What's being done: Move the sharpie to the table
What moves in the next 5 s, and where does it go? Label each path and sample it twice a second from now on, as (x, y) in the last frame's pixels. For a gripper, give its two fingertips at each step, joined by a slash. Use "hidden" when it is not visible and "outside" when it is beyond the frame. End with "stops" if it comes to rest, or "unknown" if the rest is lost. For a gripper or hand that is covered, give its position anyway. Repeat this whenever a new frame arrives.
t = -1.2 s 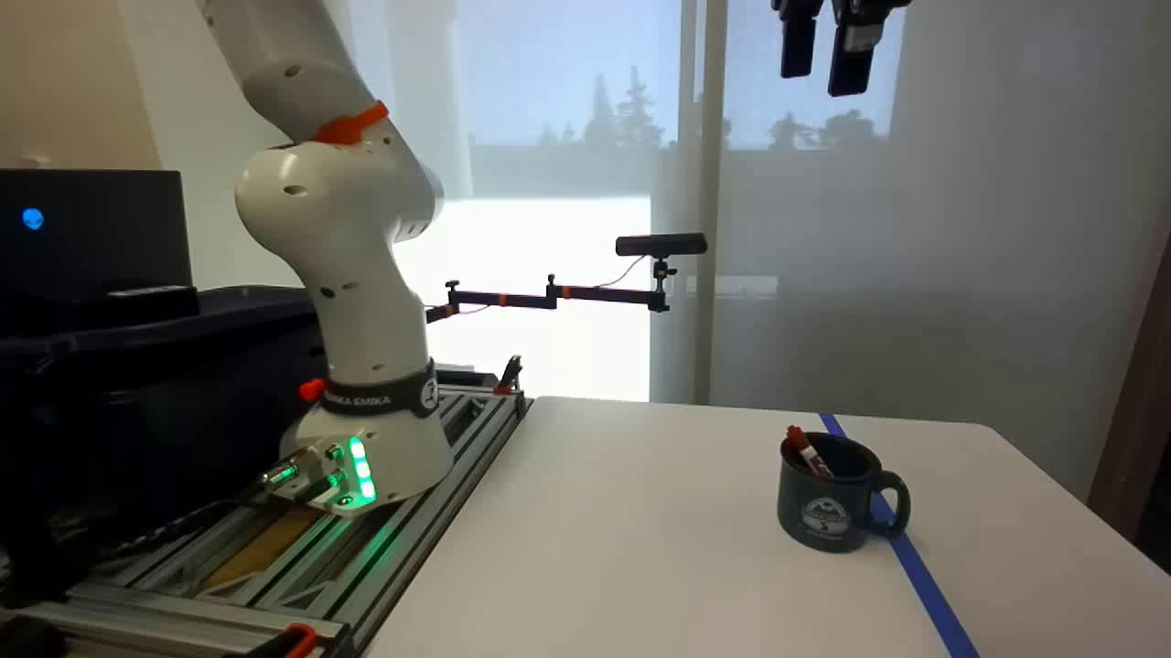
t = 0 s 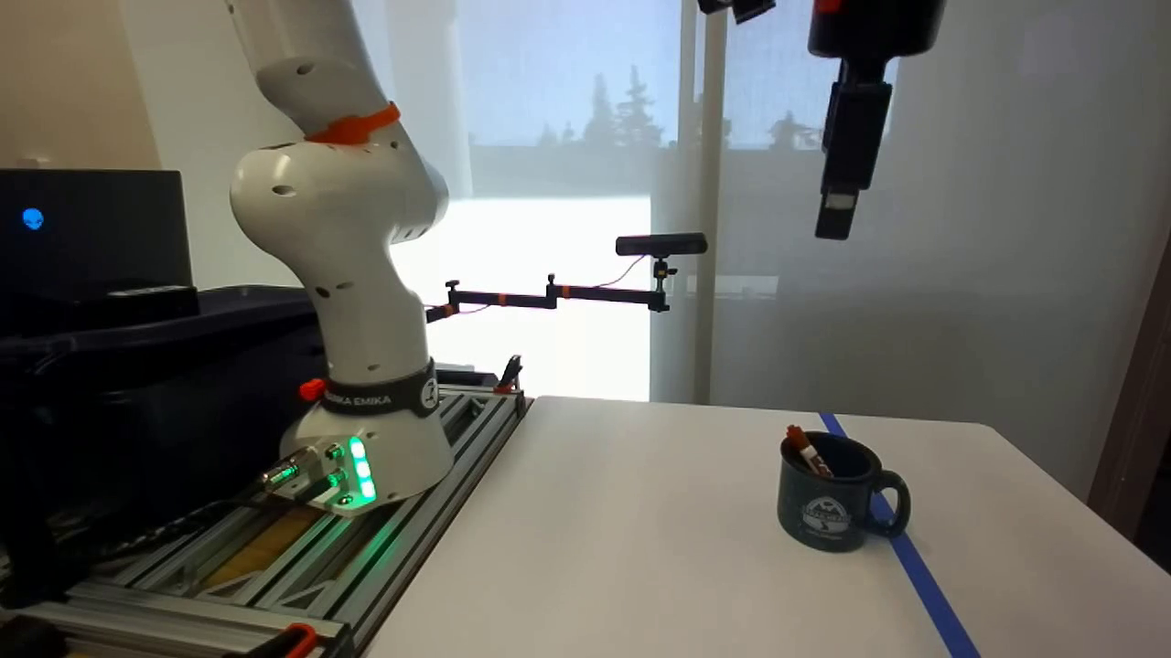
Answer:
gripper: (831, 239)/(833, 199) (802, 297)/(836, 261) (773, 331)/(813, 301) (757, 373)/(799, 344) (768, 386)/(809, 349) (793, 416)/(822, 374) (817, 448)/(837, 402) (817, 449)/(839, 403) (817, 451)/(838, 404) (816, 459)/(830, 412) (826, 463)/(831, 437)

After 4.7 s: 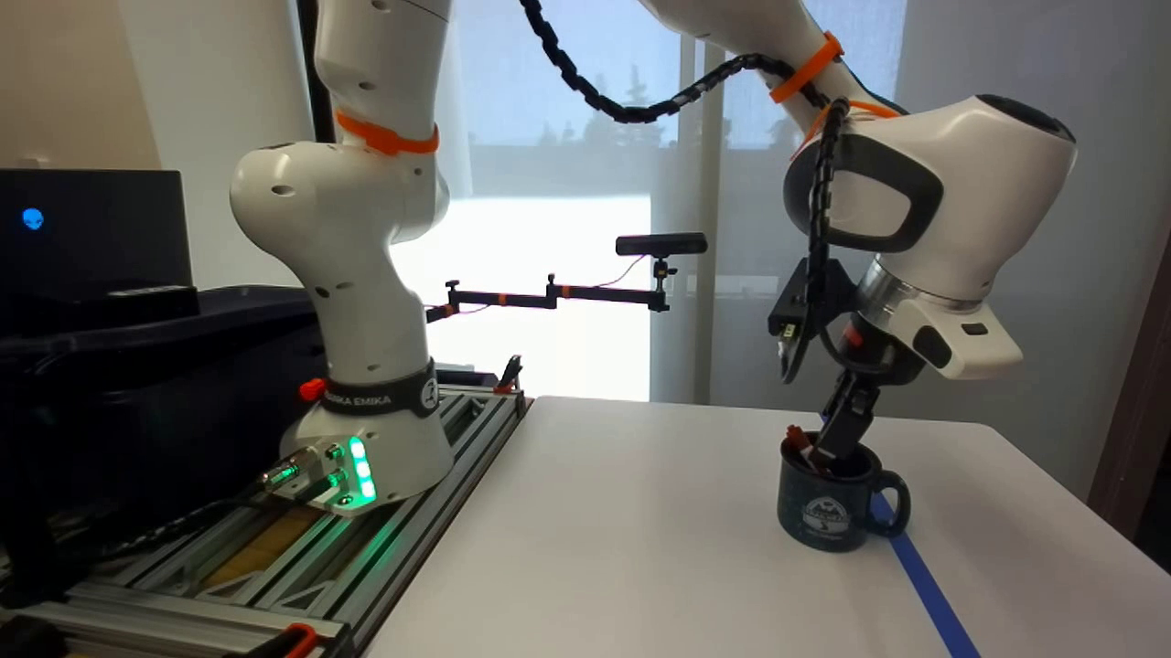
red-capped sharpie marker: (825, 472) (825, 472) (825, 472) (826, 470) (822, 446) (832, 391) (849, 503) (834, 552) (819, 601) (805, 647) hidden
gripper: (818, 464)/(830, 420) (827, 462)/(831, 444) (818, 476)/(823, 456) (818, 479)/(820, 468) (812, 451)/(814, 440) (828, 392)/(830, 381) (837, 513)/(840, 497) (787, 608)/(788, 589) (804, 614)/(799, 590) (795, 611)/(777, 543) (768, 493)/(756, 434)

